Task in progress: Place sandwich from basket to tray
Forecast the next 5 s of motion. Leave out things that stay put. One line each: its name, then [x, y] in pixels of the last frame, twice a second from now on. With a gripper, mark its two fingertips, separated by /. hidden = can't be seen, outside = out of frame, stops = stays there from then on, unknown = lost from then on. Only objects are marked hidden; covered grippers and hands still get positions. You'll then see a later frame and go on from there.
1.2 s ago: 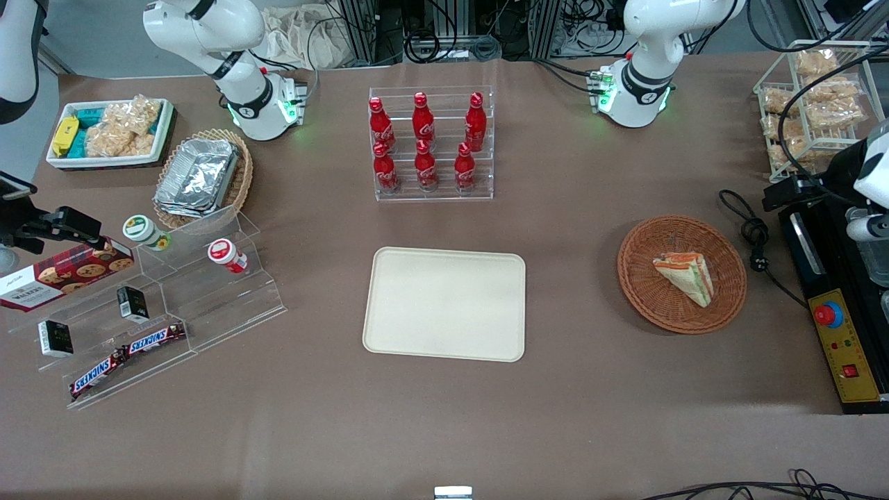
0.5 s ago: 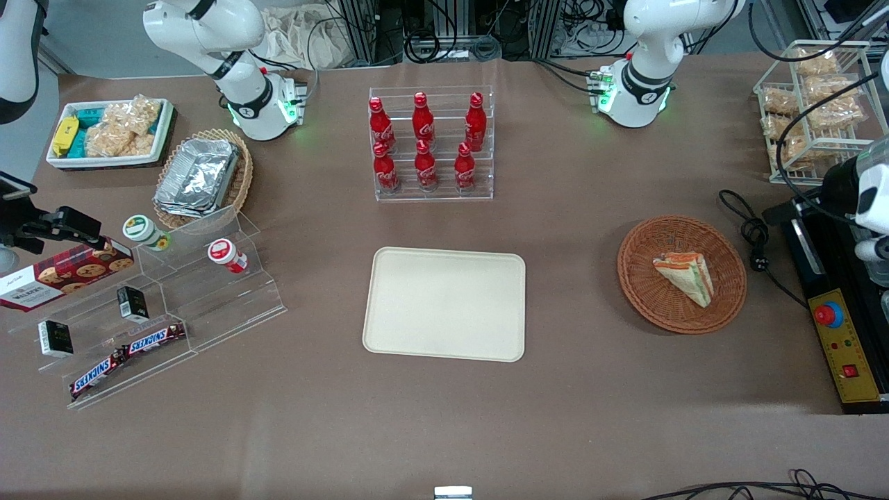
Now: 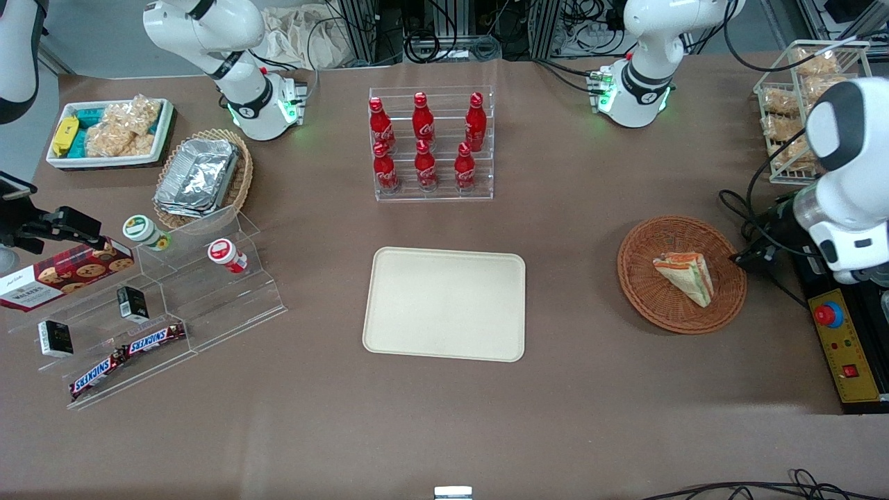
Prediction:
triangular sandwich: [688, 276] [688, 276] [688, 276] [688, 276] [692, 278] [712, 279] [707, 267] [603, 278] [539, 292] hidden [506, 308]
gripper: [745, 266]/[765, 229] [709, 279]/[720, 243] [699, 283]/[709, 248] [694, 284]/[703, 251] [694, 278]/[698, 265] [722, 279]/[724, 272] [725, 263]/[730, 256] [593, 270]/[601, 267] [516, 280]/[524, 279] [504, 293]/[513, 291] [503, 313]/[538, 304]

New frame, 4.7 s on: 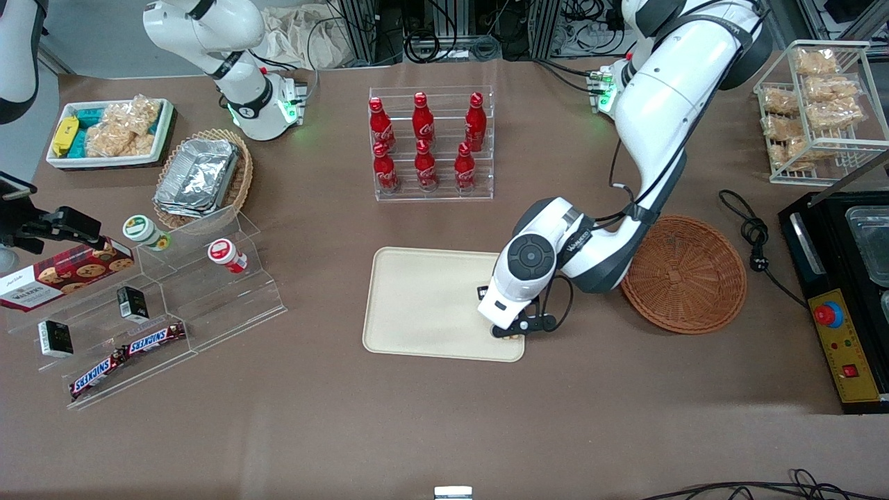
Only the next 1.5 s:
gripper: [498, 303]/[518, 299] [529, 311]/[570, 298] [612, 304]/[654, 283] [682, 268]/[725, 253]

